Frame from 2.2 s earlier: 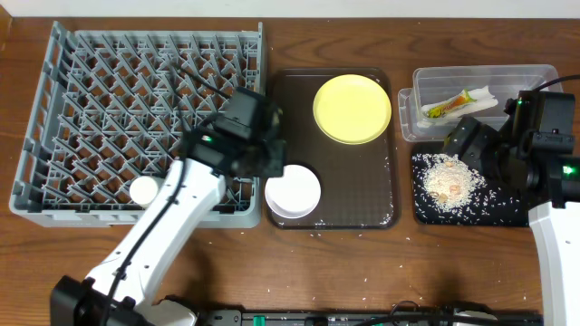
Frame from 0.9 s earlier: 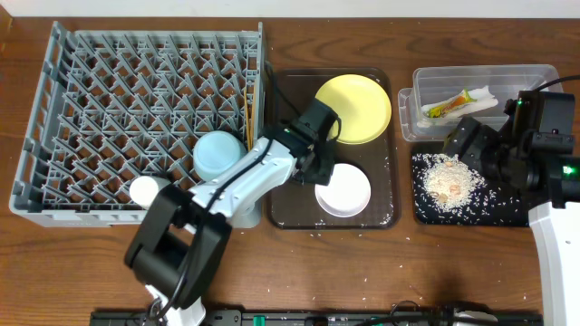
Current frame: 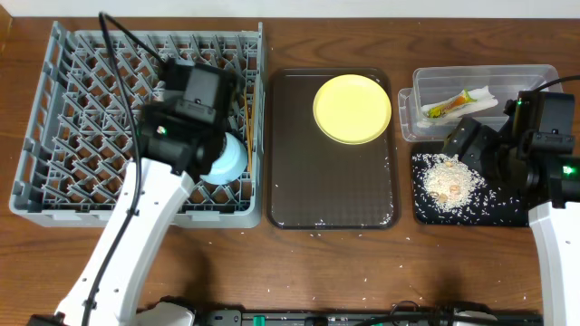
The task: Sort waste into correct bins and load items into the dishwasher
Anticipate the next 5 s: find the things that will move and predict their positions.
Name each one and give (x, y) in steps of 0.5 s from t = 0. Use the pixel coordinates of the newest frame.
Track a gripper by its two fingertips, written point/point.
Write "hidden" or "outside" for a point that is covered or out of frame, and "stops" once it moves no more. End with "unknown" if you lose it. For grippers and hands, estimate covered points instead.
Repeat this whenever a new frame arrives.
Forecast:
white bowl: hidden (95, 113) (116, 115) (134, 117) (144, 122) (165, 126) (167, 129) (170, 132) (172, 134) hidden hidden
yellow plate: (352, 109) (352, 109) (352, 109) (352, 109) (352, 109) (352, 109) (352, 109) (352, 109) (352, 109) (350, 110) (340, 115)
robot's left gripper: (149, 115)/(150, 115) (80, 114)/(82, 114) (106, 113)/(107, 113) (124, 111)/(125, 111) (140, 115)/(145, 117) (196, 111)/(198, 111) (141, 120)/(142, 120) (183, 136)/(185, 136) (159, 135)/(179, 129) (222, 154)/(248, 155) (228, 152)/(259, 153)
robot's right gripper: (449, 138)/(492, 165) (449, 138)/(492, 165) (449, 138)/(492, 165) (449, 138)/(492, 165) (449, 138)/(492, 165) (449, 138)/(492, 165) (449, 138)/(492, 165) (449, 138)/(492, 165) (449, 136)/(492, 162) (360, 129)/(384, 147) (363, 142)/(363, 142)

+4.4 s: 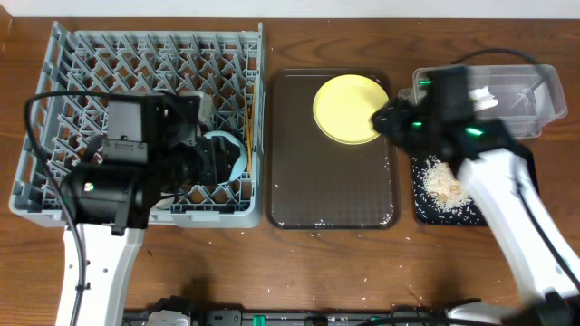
yellow plate: (352, 109) (342, 114) (336, 101) (298, 137) (227, 101) hidden (195, 71) (191, 74) stops
robot's left gripper: (214, 152)/(238, 152) (228, 155)/(258, 156) (231, 134)/(268, 136) (274, 131)/(280, 131) (200, 103)/(206, 103) (174, 62)/(179, 62) (183, 59)/(188, 60) (177, 64)/(203, 65) (161, 95)/(212, 96) (152, 137)/(211, 141) (117, 154)/(172, 144)
robot's right gripper: (371, 121)/(395, 138) (363, 140)/(363, 140) (376, 110)/(376, 110) (335, 124)/(335, 124) (362, 123)/(391, 124) (363, 124)/(397, 126) (364, 125)/(398, 127) (364, 125)/(398, 127) (371, 121)/(407, 122) (381, 117)/(422, 115) (382, 117)/(422, 115)

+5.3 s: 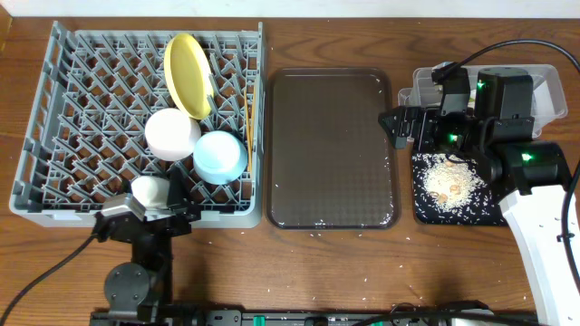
robot's left gripper: (129, 181)/(174, 169) (148, 188)/(188, 176) (153, 192)/(191, 179) stops
robot's right gripper: (382, 117)/(423, 115) (382, 117)/(423, 116) (382, 117)/(423, 116) (387, 116)/(432, 101) (397, 164)/(445, 130) (402, 194)/(454, 171) (404, 192)/(454, 175) (402, 195)/(451, 179) stops

